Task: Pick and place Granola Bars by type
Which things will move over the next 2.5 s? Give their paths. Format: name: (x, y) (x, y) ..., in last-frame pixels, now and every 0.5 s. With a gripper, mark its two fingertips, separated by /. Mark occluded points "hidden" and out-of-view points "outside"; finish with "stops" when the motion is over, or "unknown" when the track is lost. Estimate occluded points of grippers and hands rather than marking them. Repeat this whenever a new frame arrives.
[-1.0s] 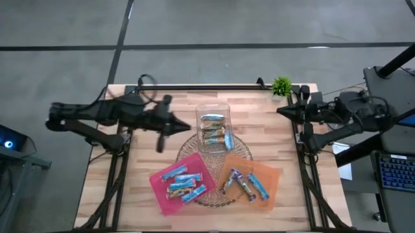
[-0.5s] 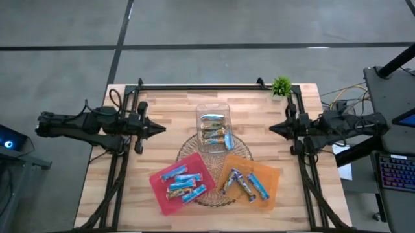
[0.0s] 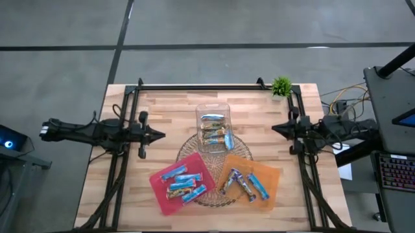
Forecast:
robot's left gripper: (166, 135)/(166, 136) (163, 137)/(163, 137) (163, 140)/(163, 140) (163, 147)/(163, 147) (166, 143)/(166, 143) (166, 142)/(166, 142)
robot's right gripper: (271, 128)/(271, 128) (268, 131)/(268, 131) (265, 133)/(265, 133) (265, 141)/(265, 141) stops

